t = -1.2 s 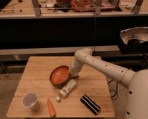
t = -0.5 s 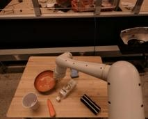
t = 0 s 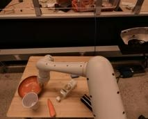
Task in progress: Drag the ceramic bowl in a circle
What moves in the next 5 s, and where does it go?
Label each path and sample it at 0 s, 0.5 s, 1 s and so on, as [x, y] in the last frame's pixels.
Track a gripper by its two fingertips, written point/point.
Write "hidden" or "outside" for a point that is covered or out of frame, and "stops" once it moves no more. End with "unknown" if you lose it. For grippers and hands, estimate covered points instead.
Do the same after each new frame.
orange ceramic bowl: [31, 87] [29, 86] [39, 79] [42, 75] [43, 73] [45, 72] [49, 74] [45, 78] [39, 82] [36, 82] [35, 78]
robot's right gripper: [42, 89]/[41, 89] [41, 85]/[40, 85] [50, 77]/[49, 77] [52, 74]/[51, 74] [52, 72]/[51, 72] [54, 71]/[53, 70] [59, 73]/[58, 73] [55, 79]/[54, 79] [49, 83]/[48, 83] [46, 80]/[45, 81] [46, 76]/[45, 76]

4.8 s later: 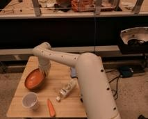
orange ceramic bowl: [36, 79] [35, 76] [35, 74] [39, 76] [43, 78] [42, 81] [36, 85] [34, 80] [34, 75] [41, 72] [48, 72]
robot's right gripper: [46, 77]/[45, 77] [46, 74]/[45, 74] [45, 72]/[44, 72] [52, 73]/[51, 73] [55, 77]/[54, 77] [54, 86]/[53, 86] [48, 86]/[47, 86] [46, 80]/[45, 80] [45, 74]/[44, 74] [50, 72]/[50, 72] [59, 72]/[58, 72]

